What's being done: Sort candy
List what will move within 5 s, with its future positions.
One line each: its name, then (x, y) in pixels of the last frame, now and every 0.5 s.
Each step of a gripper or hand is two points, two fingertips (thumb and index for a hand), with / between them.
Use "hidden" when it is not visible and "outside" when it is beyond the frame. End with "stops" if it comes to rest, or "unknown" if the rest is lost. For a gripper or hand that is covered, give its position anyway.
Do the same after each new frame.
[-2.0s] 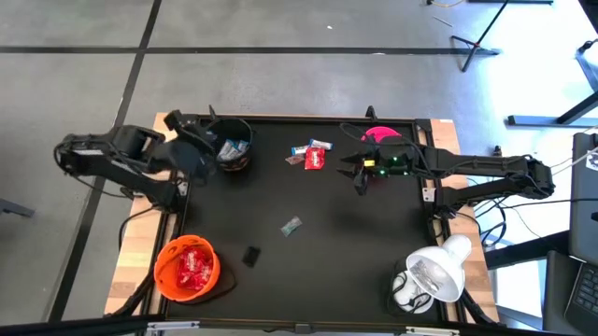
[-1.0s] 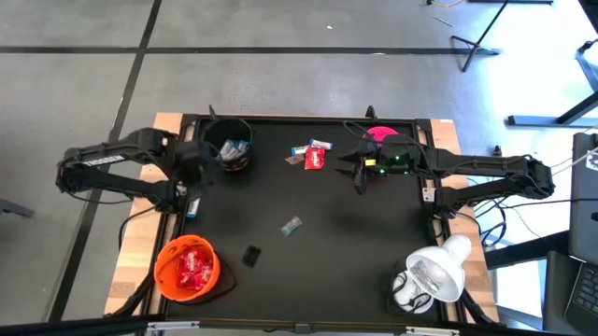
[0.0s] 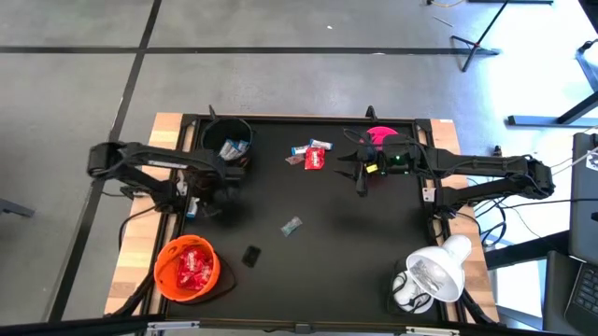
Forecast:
blue and white candy bar: (192, 206) (192, 206) (192, 207) (194, 208) (209, 209) (223, 209) (234, 212) (243, 217) stops
left gripper: (207, 214)/(190, 206) (207, 214)/(190, 204) (203, 212)/(190, 205) (202, 211)/(193, 205) (214, 212)/(209, 205) (227, 213)/(224, 205) (236, 219)/(235, 207) (244, 228)/(242, 210) (249, 226)/(246, 209) (249, 221)/(246, 212) (246, 220)/(245, 213)

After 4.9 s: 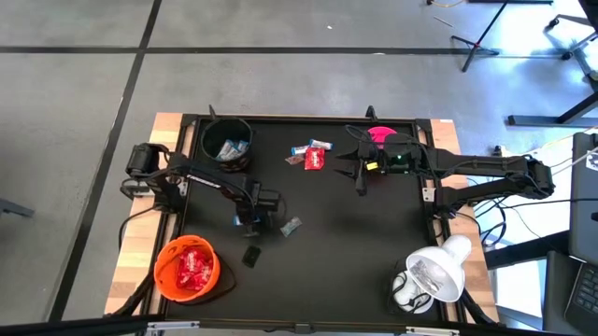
blue and white candy bar: (245, 219) hidden (227, 151) stops
grey-green candy packet: (291, 226) (291, 226) (291, 226) (291, 226) (291, 226) (291, 226) (291, 226) (291, 224) (292, 220) (319, 183) (351, 162)
left gripper: (247, 223)/(245, 216) (246, 208)/(244, 203) (234, 169)/(231, 165) (234, 154)/(221, 149) (240, 165)/(225, 157) (243, 182)/(237, 170) (247, 199)/(248, 183) (249, 206)/(253, 189) stops
right gripper: (334, 170)/(335, 157) (334, 170)/(335, 157) (332, 169)/(333, 156) (332, 174)/(332, 161) (325, 189)/(322, 176) (312, 208)/(307, 195) (299, 227)/(291, 214) (293, 231)/(287, 220) (293, 223)/(291, 217) (323, 184)/(322, 179) (356, 164)/(354, 156)
hand on the left: outside outside outside outside outside outside (533, 15)/(529, 21) (453, 17)/(449, 23) (322, 22)/(317, 28) (218, 28)/(215, 35) (114, 66)/(112, 75)
hand on the right: outside outside outside outside outside outside (497, 51)/(491, 61) (432, 43)/(427, 51) (324, 29)/(320, 36) (227, 29)/(223, 36) (127, 65)/(122, 74)

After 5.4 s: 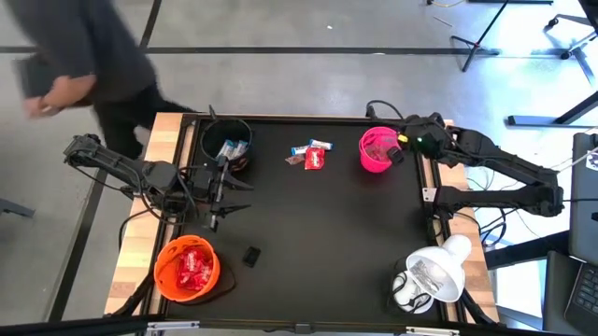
red candy packet: (315, 158) (315, 158) (315, 158) (314, 159) (309, 167) (304, 174) (297, 187) (286, 214) (283, 215) (280, 215) (248, 229)
left gripper: (252, 205)/(255, 189) (253, 204)/(255, 187) (253, 203)/(255, 185) (254, 202)/(255, 184) (256, 201)/(257, 184) (259, 201)/(259, 185) (264, 203)/(264, 187) (276, 212)/(276, 197) (278, 221)/(277, 207) (278, 218)/(277, 211) (247, 230)/(246, 225)
right gripper: (381, 153)/(378, 143) (357, 157)/(354, 146) (333, 162)/(330, 149) (313, 166)/(309, 154) (309, 172)/(306, 162) (304, 178)/(302, 170) (298, 188)/(296, 183) (288, 214)/(286, 209) (287, 215)/(283, 209) (286, 216)/(281, 204) (297, 213)/(293, 199)

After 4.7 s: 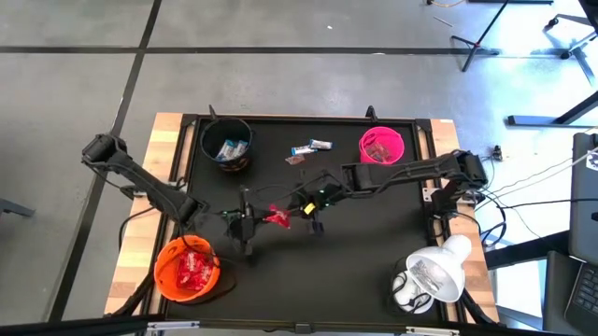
red candy packet: (278, 216) (228, 238) (192, 254) (191, 263) (190, 268) stops
left gripper: (278, 217)/(277, 213) (228, 238)/(227, 234) (193, 256)/(191, 252) (207, 247)/(203, 231) (226, 217)/(226, 206) (238, 212)/(240, 208) (242, 210)/(243, 205) (245, 207)/(246, 203) stops
right gripper: (286, 217)/(279, 202) (303, 211)/(300, 198) (304, 212)/(301, 199) (312, 195)/(309, 184) (314, 157)/(312, 144) (316, 154)/(315, 140) (315, 155)/(314, 142) (315, 156)/(313, 144) stops

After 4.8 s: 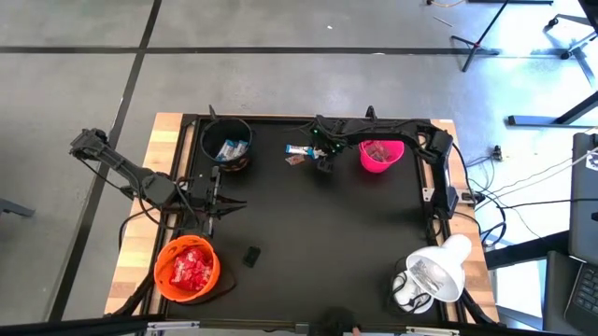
blue and white candy bar: (316, 152) (314, 151) (298, 157) (282, 180) (269, 198) (269, 198) (271, 199) (271, 191) (245, 161) (229, 145) (229, 147)
left gripper: (247, 206)/(248, 202) (247, 205)/(248, 201) (246, 189)/(245, 183) (256, 197)/(254, 189) (266, 206)/(262, 194) (272, 209)/(267, 196) (270, 205)/(268, 199) (267, 196)/(266, 192) (243, 166)/(240, 162) (231, 152)/(224, 142) (237, 158)/(230, 144)
right gripper: (318, 159)/(317, 146) (316, 155)/(316, 147) (301, 159)/(299, 153) (287, 181)/(284, 176) (276, 199)/(273, 194) (276, 199)/(273, 194) (278, 200)/(274, 195) (282, 197)/(278, 187) (290, 186)/(285, 175) (293, 173)/(290, 161) (299, 161)/(297, 149)

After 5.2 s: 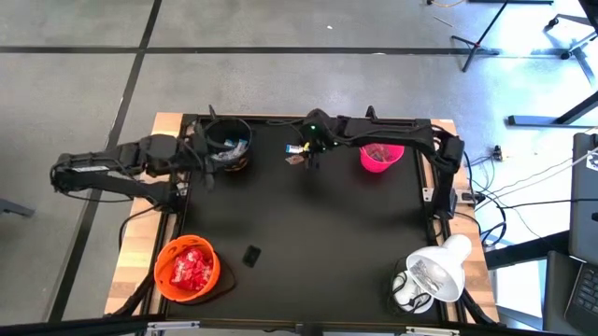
blue and white candy bar: (297, 149) (300, 150) (303, 152) (309, 160) (307, 165) (301, 165) (293, 164) (291, 164) (275, 154) (256, 143) (235, 135)
brown candy packet: (294, 160) (295, 160) (297, 160) (299, 170) (301, 183) (302, 191) stops
left gripper: (239, 161)/(235, 147) (245, 166)/(243, 153) (250, 171)/(249, 158) (250, 171)/(249, 158) (255, 175)/(254, 162) (265, 179)/(264, 167) (282, 175)/(279, 163) (286, 170)/(284, 164) (271, 160)/(269, 155) (252, 148)/(250, 144) (233, 140)/(230, 136)
right gripper: (303, 157)/(302, 144) (305, 156)/(305, 146) (309, 156)/(309, 149) (314, 163)/(313, 157) (313, 165)/(310, 160) (308, 163)/(305, 158) (301, 163)/(298, 158) (298, 162)/(295, 158) (304, 164)/(301, 157) (311, 166)/(308, 156) (316, 167)/(312, 155)

